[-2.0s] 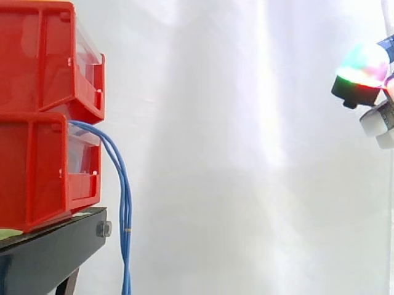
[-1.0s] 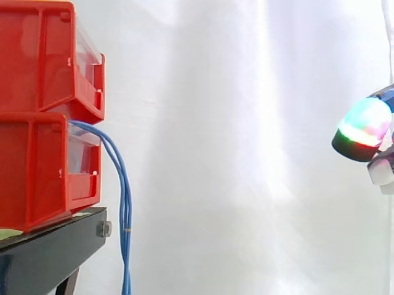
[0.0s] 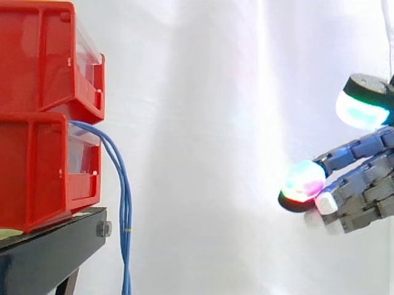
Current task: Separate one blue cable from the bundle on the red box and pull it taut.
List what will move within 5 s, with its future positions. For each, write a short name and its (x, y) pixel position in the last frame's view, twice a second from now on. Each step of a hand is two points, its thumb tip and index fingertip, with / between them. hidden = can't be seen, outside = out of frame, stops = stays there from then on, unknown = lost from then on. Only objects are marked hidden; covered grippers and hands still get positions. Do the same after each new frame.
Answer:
blue cable with small tie: (126, 194) (126, 194) (126, 194) (126, 194) (126, 194) (126, 194) (126, 194) (128, 193) (131, 192) (140, 189) (150, 185)
blue cable: (129, 192) (129, 192) (129, 192) (129, 192) (129, 192) (129, 192) (129, 192) (130, 192) (133, 191) (142, 188) (151, 184)
blue cable: (122, 194) (122, 194) (122, 194) (122, 194) (122, 194) (122, 194) (122, 194) (124, 194) (127, 193) (136, 191) (146, 187)
robot hand with glowing fingertips: (351, 109)/(294, 186) (344, 98)/(275, 163) (317, 127)/(249, 187) (289, 160)/(224, 215) (254, 209)/(201, 258) (197, 220)/(145, 268) (172, 256)/(115, 294) (159, 237)/(91, 294) (147, 216)/(86, 280) (149, 210)/(107, 260) (160, 192)/(128, 235)

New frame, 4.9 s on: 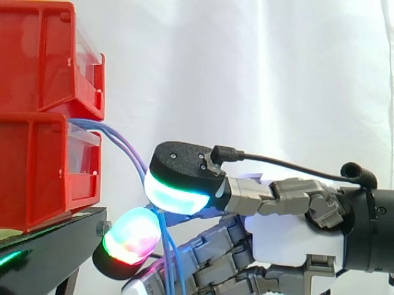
blue cable with small tie: (150, 184) (151, 187) (162, 184) (171, 186) (177, 178) (182, 178) (189, 165) (194, 163) (197, 153) (199, 147) (210, 150)
blue cable: (151, 184) (153, 187) (161, 186) (168, 187) (175, 174) (182, 176) (185, 162) (185, 158) (189, 148) (191, 143) (197, 148)
blue cable: (145, 187) (147, 190) (158, 186) (120, 192) (126, 193) (117, 192) (124, 194) (119, 193) stops
robot hand with glowing fingertips: (159, 192)/(126, 235) (166, 192)/(135, 238) (179, 192)/(157, 223) (198, 205)/(170, 220) (200, 175)/(177, 208) (208, 186)/(183, 205) (222, 194)/(191, 197) (217, 177)/(193, 194) (216, 162)/(193, 178) (213, 150)/(192, 168) (207, 139)/(193, 168)

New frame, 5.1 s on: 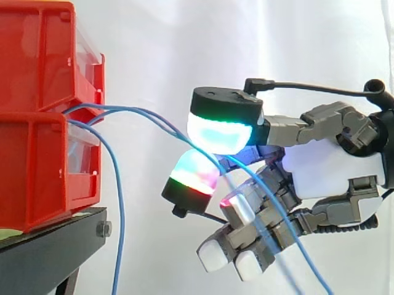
blue cable with small tie: (212, 151) (201, 146) (204, 144) (209, 135) (220, 126) (225, 123) (227, 123) (244, 125) (265, 124) (259, 103) (252, 83)
blue cable: (198, 149) (197, 148) (196, 147) (197, 141) (198, 139) (200, 139) (202, 140) (202, 143) (184, 145) (183, 142) (182, 139)
robot hand with glowing fingertips: (206, 136)/(193, 168) (205, 135)/(196, 167) (208, 133)/(196, 165) (207, 111)/(201, 155) (221, 111)/(213, 144) (226, 112)/(219, 139) (230, 113)/(223, 139) (250, 116)/(245, 141) (270, 114)/(265, 138) (259, 93)/(253, 118) (247, 72)/(240, 97)

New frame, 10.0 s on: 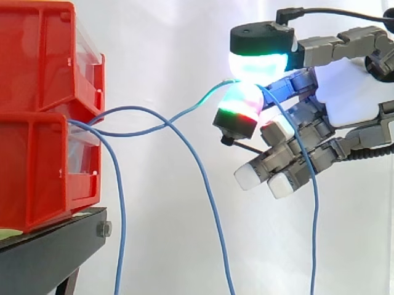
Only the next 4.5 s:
blue cable: (182, 138) (185, 137) (191, 134) stops

